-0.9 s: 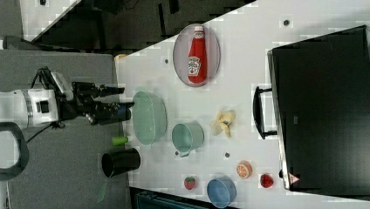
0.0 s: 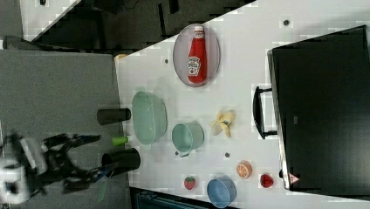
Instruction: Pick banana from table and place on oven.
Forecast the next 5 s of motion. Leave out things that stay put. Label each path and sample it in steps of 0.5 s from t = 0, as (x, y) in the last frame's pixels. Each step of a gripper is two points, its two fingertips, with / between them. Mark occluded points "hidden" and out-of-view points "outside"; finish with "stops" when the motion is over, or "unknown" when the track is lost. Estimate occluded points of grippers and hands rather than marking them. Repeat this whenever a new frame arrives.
peeled toy banana: (223, 122) (223, 122) (223, 122) (223, 121) (223, 121) (207, 119) (177, 117) (148, 114) (164, 112) (229, 112) (298, 122)
robot gripper: (101, 137)/(117, 165) (173, 122)/(186, 145) (191, 116)/(204, 136) (202, 115)/(213, 131) (212, 116)/(219, 127) (201, 115)/(206, 125) (172, 113)/(176, 123) (142, 111)/(146, 121) (158, 110)/(161, 120) (222, 112)/(225, 121) (290, 123)/(294, 135)

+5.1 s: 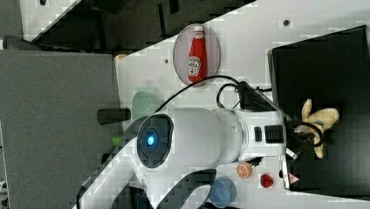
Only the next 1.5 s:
robot gripper: (306, 126)/(310, 138) (284, 117)/(304, 139) (223, 124)/(247, 152) (170, 130)/(196, 164)

